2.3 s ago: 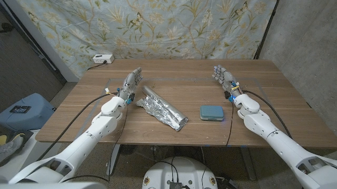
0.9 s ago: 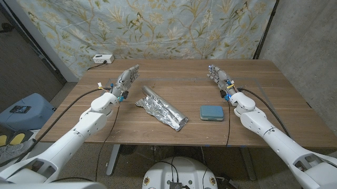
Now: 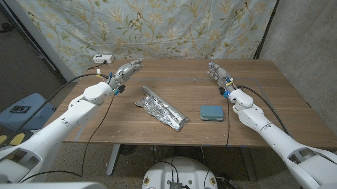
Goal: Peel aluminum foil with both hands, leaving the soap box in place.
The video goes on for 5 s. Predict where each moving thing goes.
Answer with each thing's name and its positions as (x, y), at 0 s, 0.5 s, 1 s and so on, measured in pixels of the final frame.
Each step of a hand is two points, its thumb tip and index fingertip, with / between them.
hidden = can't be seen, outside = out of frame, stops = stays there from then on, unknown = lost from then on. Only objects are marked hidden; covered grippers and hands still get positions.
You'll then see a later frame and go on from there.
left robot hand: (140, 66)/(142, 60) (146, 67)/(147, 59) (151, 72)/(152, 61) (153, 75)/(156, 64) (154, 78)/(158, 66) (154, 81)/(159, 68) (154, 83)/(161, 71) (155, 86)/(163, 75) (157, 90)/(166, 79) (158, 94)/(168, 83) (155, 96)/(167, 84)
right robot hand: (215, 67)/(210, 63) (217, 66)/(213, 62) (219, 66)/(214, 62) (220, 65)/(216, 62) (221, 65)/(217, 62) (221, 66)/(217, 63) (221, 66)/(218, 63) (222, 65)/(219, 62) (224, 64)/(221, 61) (226, 64)/(224, 61) (227, 64)/(224, 60)

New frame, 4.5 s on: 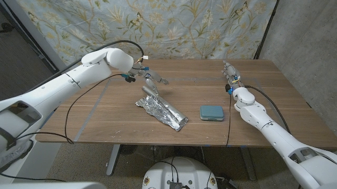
left robot hand: (158, 94)/(168, 83) (155, 96)/(167, 84) (152, 97)/(166, 85) (152, 98)/(165, 87) (152, 100)/(165, 89) (153, 101)/(165, 90) (153, 103)/(165, 89) (153, 103)/(165, 90) (153, 103)/(165, 91) (152, 105)/(165, 93) (152, 106)/(165, 94)
right robot hand: (226, 64)/(224, 61) (227, 64)/(224, 60) (228, 64)/(225, 60) (228, 64)/(225, 61) (228, 64)/(226, 61) (229, 65)/(226, 62) (230, 67)/(226, 63) (230, 67)/(227, 63) (230, 68)/(227, 64) (230, 69)/(227, 64) (231, 70)/(226, 66)

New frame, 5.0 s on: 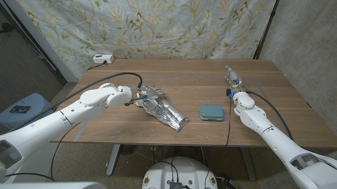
aluminum foil roll: (164, 109) (164, 109) (164, 109) (164, 109) (164, 109) (164, 109) (165, 108) (165, 108) (167, 104) (169, 100) (171, 97)
left robot hand: (152, 106)/(165, 94) (153, 106)/(166, 93) (154, 107)/(168, 94) (156, 108)/(168, 98) (158, 108)/(168, 99) (159, 108)/(168, 100) (160, 107)/(168, 100) (161, 107)/(168, 99) (163, 102)/(169, 95) (165, 97)/(171, 90) (167, 92)/(172, 87)

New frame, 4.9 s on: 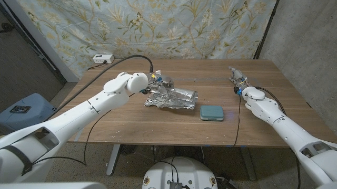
aluminum foil roll: (171, 97) (173, 94) (174, 92) (175, 90) (177, 89) (179, 88) (180, 86) (181, 83) (182, 80) (183, 78) (183, 77)
left robot hand: (166, 93)/(172, 87) (168, 90)/(174, 85) (169, 87)/(175, 82) (171, 85)/(176, 81) (174, 85)/(178, 80) (177, 84)/(180, 80) (178, 83)/(181, 79) (180, 81)/(180, 77) (182, 78)/(180, 75) (183, 77)/(181, 74) (185, 77)/(183, 74)

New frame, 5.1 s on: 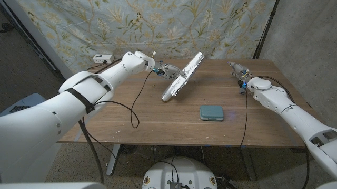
aluminum foil roll: (183, 77) (184, 76) (185, 76) (186, 76) (187, 76) (188, 76) (188, 75) (189, 74) (189, 73) (191, 72) (192, 72)
left robot hand: (186, 77)/(183, 74) (187, 76)/(184, 73) (189, 75)/(185, 72) (190, 74)/(186, 72) (191, 73)/(186, 72) (191, 73)/(187, 71) (192, 72)/(188, 71) (191, 71)/(188, 70) (191, 69)/(188, 69) stops
right robot hand: (233, 66)/(228, 62) (233, 65)/(228, 63) (232, 65)/(228, 64) (231, 65)/(227, 64) (231, 65)/(227, 64) (231, 65)/(227, 64) (229, 63)/(225, 63) (227, 62)/(223, 62) (222, 62)/(218, 62) (216, 64)/(213, 64) (213, 65)/(209, 66)

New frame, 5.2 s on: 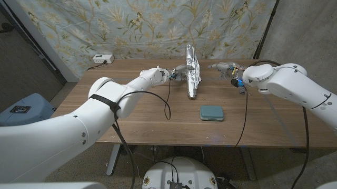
right robot hand: (212, 66)/(207, 67) (210, 68)/(205, 69) (208, 70)/(204, 72) (206, 71)/(203, 74) (206, 73)/(201, 77) (205, 74)/(201, 78) (206, 74)/(202, 77) (207, 68)/(203, 70) (206, 65)/(203, 67) stops

